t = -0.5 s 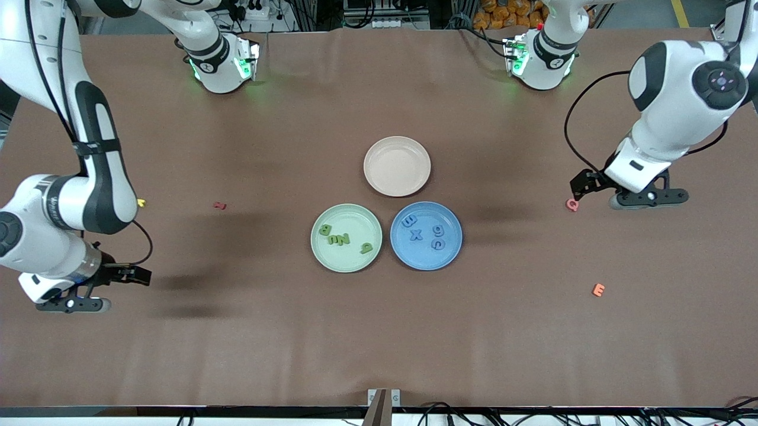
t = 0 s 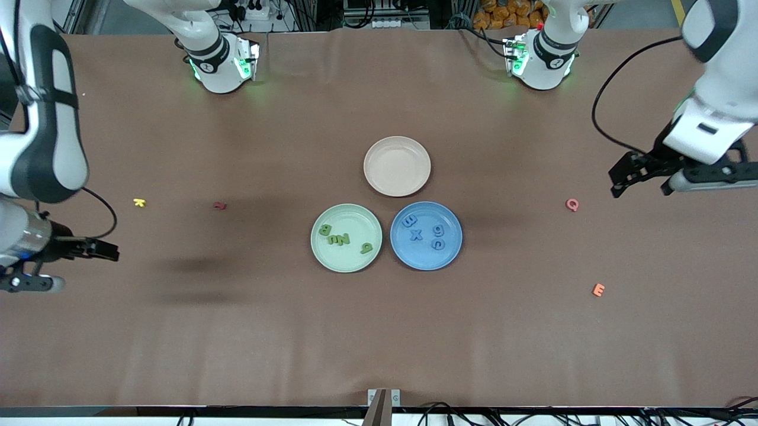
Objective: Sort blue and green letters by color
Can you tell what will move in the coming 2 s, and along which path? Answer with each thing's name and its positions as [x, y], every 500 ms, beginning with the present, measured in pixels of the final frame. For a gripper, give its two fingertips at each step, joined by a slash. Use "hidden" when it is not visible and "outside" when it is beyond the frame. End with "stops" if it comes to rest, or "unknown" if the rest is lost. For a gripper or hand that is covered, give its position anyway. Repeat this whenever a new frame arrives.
robot's left gripper: [615, 196]/[661, 193] [636, 158]/[686, 159] [630, 162]/[678, 165] [631, 171]/[679, 174] [634, 171]/[684, 174]
robot's right gripper: [76, 256]/[116, 257] [22, 215]/[70, 217] outside/[46, 148] [13, 140]/[64, 140] [12, 150]/[63, 151]

